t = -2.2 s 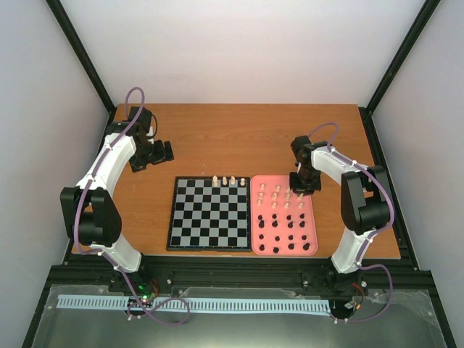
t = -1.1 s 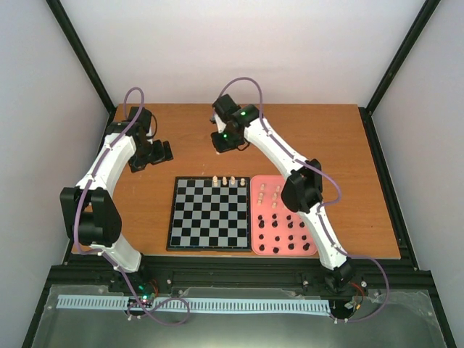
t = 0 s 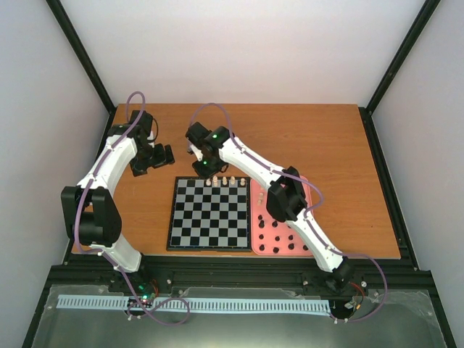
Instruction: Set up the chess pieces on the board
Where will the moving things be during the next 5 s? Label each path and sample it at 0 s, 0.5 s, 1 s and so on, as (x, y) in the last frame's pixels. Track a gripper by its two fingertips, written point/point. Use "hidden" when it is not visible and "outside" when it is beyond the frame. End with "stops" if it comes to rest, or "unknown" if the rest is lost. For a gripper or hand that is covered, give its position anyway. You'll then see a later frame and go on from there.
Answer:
robot's left gripper: (148, 172)/(173, 163) (149, 172)/(174, 163) (149, 172)/(174, 163) (186, 176)/(202, 176) (198, 179)/(210, 181) (202, 175)/(212, 177) (205, 180)/(213, 181) (207, 182)/(214, 183) (209, 184)/(213, 184) (206, 182)/(209, 183) (205, 179)/(208, 180)
robot's right gripper: (203, 178)/(207, 175) (203, 181)/(209, 177) (201, 170)/(210, 164) (243, 130)/(257, 128) (255, 143)/(270, 141) (259, 139)/(274, 137) (261, 141)/(275, 139) stops

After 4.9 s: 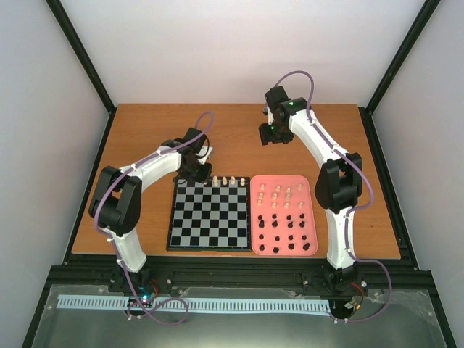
white chess bishop: (287, 196) (287, 196) (287, 196) (287, 196) (287, 196) (287, 196) (287, 196) (281, 192) (264, 178) (247, 164) (223, 166)
robot's left gripper: (205, 179)/(208, 180) (207, 179)/(210, 179) (206, 178)/(211, 180) (200, 178)/(212, 181) (187, 160)/(212, 166) (177, 148)/(203, 152) (174, 146)/(200, 149) (173, 146)/(199, 149) (172, 148)/(198, 151) (165, 149)/(191, 148) (145, 158)/(171, 151)
robot's right gripper: (263, 142)/(277, 140) (263, 143)/(277, 141) (262, 143)/(277, 141) (260, 144)/(281, 141) (278, 167)/(299, 165) (284, 192)/(301, 191) (283, 195)/(295, 194) (285, 196)/(294, 196) (288, 196)/(290, 196) (277, 166)/(280, 165) (221, 166)/(223, 165)

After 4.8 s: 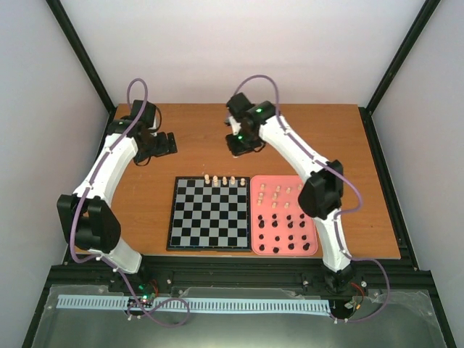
white chess bishop: (236, 154) (209, 195) (215, 206) (215, 206) (215, 206) (215, 206) (215, 206) hidden hidden (197, 180) (198, 180)
robot's left gripper: (148, 156)/(175, 149) (141, 163)/(168, 155) (136, 168)/(164, 158) (135, 170)/(163, 160) (176, 177)/(199, 177) (201, 203)/(217, 206) (208, 204)/(219, 207) (214, 206)/(216, 207) (198, 188)/(200, 189) (194, 180)/(197, 181) (197, 179)/(199, 179)
robot's right gripper: (234, 154)/(236, 153) (208, 194)/(210, 192) (213, 205)/(215, 204) (208, 203)/(217, 195) (255, 160)/(268, 157) (274, 171)/(287, 168) stops

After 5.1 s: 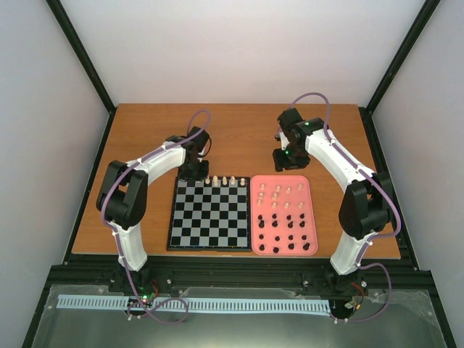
robot's left gripper: (197, 179)/(200, 179) (198, 179)/(200, 180) (195, 179)/(203, 180) (184, 176)/(203, 178) (177, 168)/(198, 169) (165, 157)/(187, 156) (165, 158)/(187, 157) (165, 158)/(187, 157) (165, 157)/(187, 156) (165, 158)/(187, 157) (149, 165)/(172, 157)
robot's right gripper: (277, 170)/(290, 168) (277, 170)/(290, 168) (277, 170)/(290, 168) (277, 171)/(290, 169) (278, 173)/(291, 171) (268, 198)/(280, 195) (269, 198)/(279, 196) (271, 197)/(281, 195) (273, 197)/(278, 196) (270, 186)/(273, 185) (227, 188)/(230, 187)

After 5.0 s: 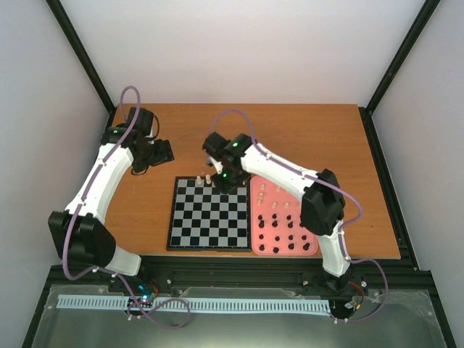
white chess knight: hidden (214, 206) (213, 207) (213, 207) (213, 207) (213, 207) (213, 207) (212, 205) (200, 195) (185, 177) (188, 179)
robot's left gripper: (148, 165)/(171, 157) (142, 164)/(166, 156) (142, 165)/(166, 157) (171, 176)/(189, 174) (201, 196)/(216, 200) (208, 204)/(220, 207) (210, 205)/(220, 209) (212, 205)/(217, 206) (195, 188)/(199, 189) (185, 175)/(188, 176) (187, 178)/(190, 179)
robot's right gripper: (225, 192)/(227, 190) (213, 207)/(215, 205) (210, 201)/(219, 195) (249, 163)/(260, 161) (270, 156)/(281, 155) (275, 159)/(286, 157) stops

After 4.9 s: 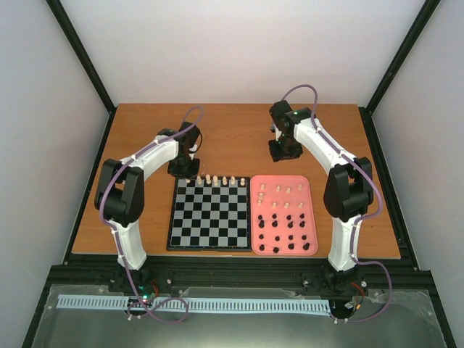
white chess rook: (261, 195) (261, 195) (261, 195) (261, 195) (261, 195) hidden hidden hidden hidden (257, 192) (207, 177)
robot's left gripper: (186, 178)/(190, 178) (188, 180)/(192, 180) (188, 179)/(193, 180) (183, 175)/(193, 176) (210, 158)/(226, 162) (251, 182)/(263, 190) (256, 193)/(265, 199) (260, 193)/(266, 198) (260, 194)/(264, 196) (261, 190)/(264, 191) (227, 156)/(230, 158)
robot's right gripper: (275, 161)/(286, 159) (275, 161)/(286, 159) (276, 161)/(287, 159) (275, 161)/(287, 159) (276, 161)/(288, 159) (288, 156)/(300, 156) (293, 160)/(305, 160) (292, 161)/(305, 162) (293, 161)/(305, 162) (293, 161)/(305, 161) (296, 167)/(309, 168)

